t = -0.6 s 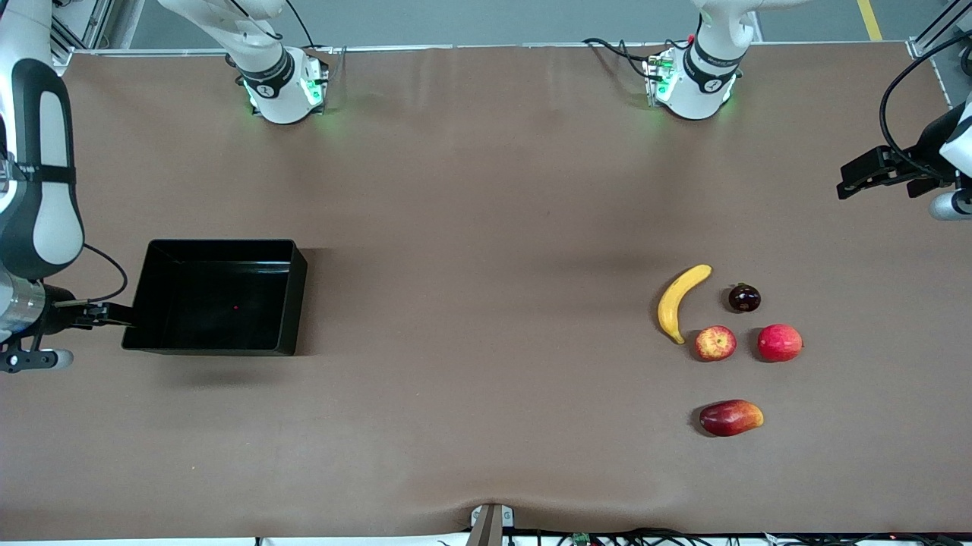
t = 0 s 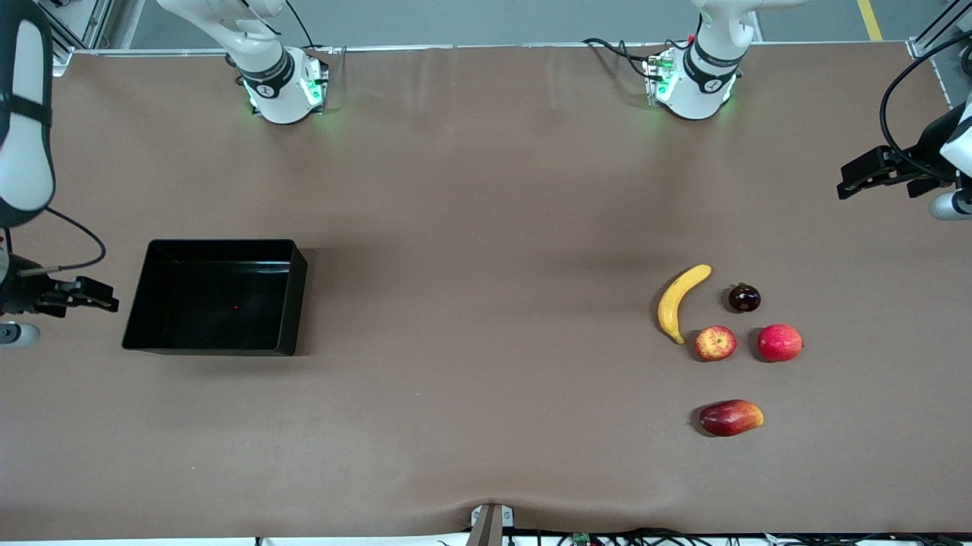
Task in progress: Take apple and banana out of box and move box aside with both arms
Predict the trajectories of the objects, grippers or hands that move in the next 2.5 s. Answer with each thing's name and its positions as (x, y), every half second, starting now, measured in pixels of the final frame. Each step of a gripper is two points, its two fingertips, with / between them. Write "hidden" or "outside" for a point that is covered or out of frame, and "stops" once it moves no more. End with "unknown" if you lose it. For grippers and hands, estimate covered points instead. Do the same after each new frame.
robot's right gripper: (70, 309)/(118, 304) (49, 299)/(104, 291) (26, 286)/(95, 273) outside/(67, 239) outside/(74, 228) (4, 249)/(79, 234)

